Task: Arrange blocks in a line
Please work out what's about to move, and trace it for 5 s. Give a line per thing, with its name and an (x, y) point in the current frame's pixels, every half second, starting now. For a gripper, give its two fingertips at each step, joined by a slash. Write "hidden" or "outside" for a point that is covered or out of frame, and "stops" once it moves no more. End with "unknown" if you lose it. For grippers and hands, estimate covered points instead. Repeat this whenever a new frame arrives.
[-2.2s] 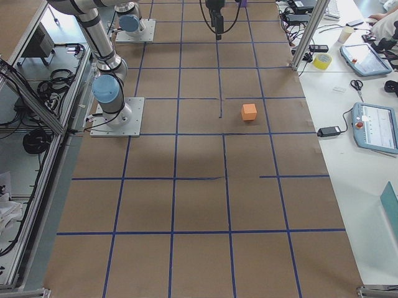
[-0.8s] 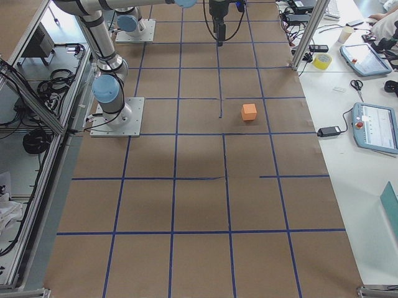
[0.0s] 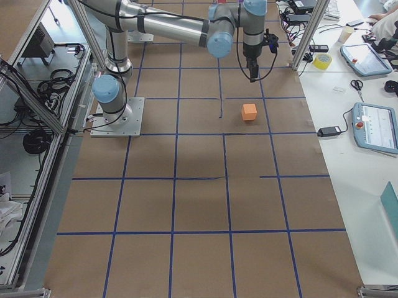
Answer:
orange block: (249, 112) (249, 112) (249, 112) (249, 112) (249, 112) (249, 112) (249, 107) (239, 86) (228, 64) (223, 52) (226, 52)
robot's right gripper: (249, 68)/(252, 82) (265, 104)/(268, 117) (264, 107)/(267, 120) (257, 97)/(260, 110) (252, 101)/(255, 114) (246, 106)/(248, 118) (245, 105)/(247, 113) (239, 73)/(240, 80) (224, 52)/(223, 58) stops

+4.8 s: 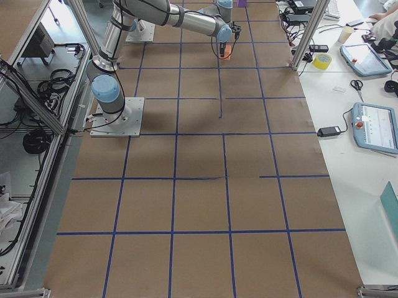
robot's left gripper: outside outside outside outside outside outside outside (228, 5)/(230, 12) (233, 23)/(234, 32) (233, 37)/(234, 47) (233, 45)/(233, 54)
robot's right gripper: (224, 51)/(222, 57) (225, 53)/(224, 59) (227, 52)/(226, 58) (226, 54)/(225, 60) (228, 51)/(226, 60) (234, 45)/(233, 55) (236, 48)/(238, 61) (221, 36)/(223, 49) (217, 37)/(219, 49) stops

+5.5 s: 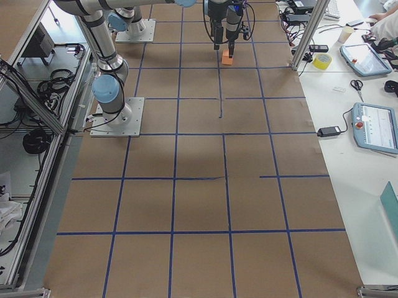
orange block: (228, 57) (228, 56) (229, 55) (229, 53) (232, 48) hidden hidden hidden hidden hidden hidden
robot's left gripper: (231, 48)/(231, 57) (230, 50)/(230, 59) (230, 52)/(230, 60) (231, 51)/(231, 56) (237, 38)/(239, 43) (240, 18)/(241, 22) (239, 1)/(240, 6) outside outside outside outside

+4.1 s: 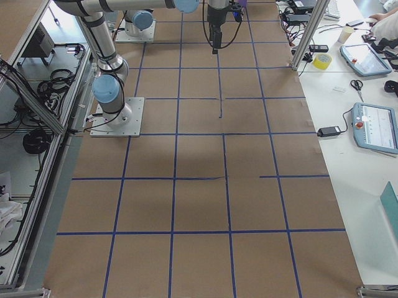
robot's left gripper: outside outside outside outside outside/(233, 2) (232, 1)/(233, 4) (233, 1)/(233, 4) (233, 1)/(233, 4) (232, 2)/(233, 5) (233, 0)/(233, 5) outside

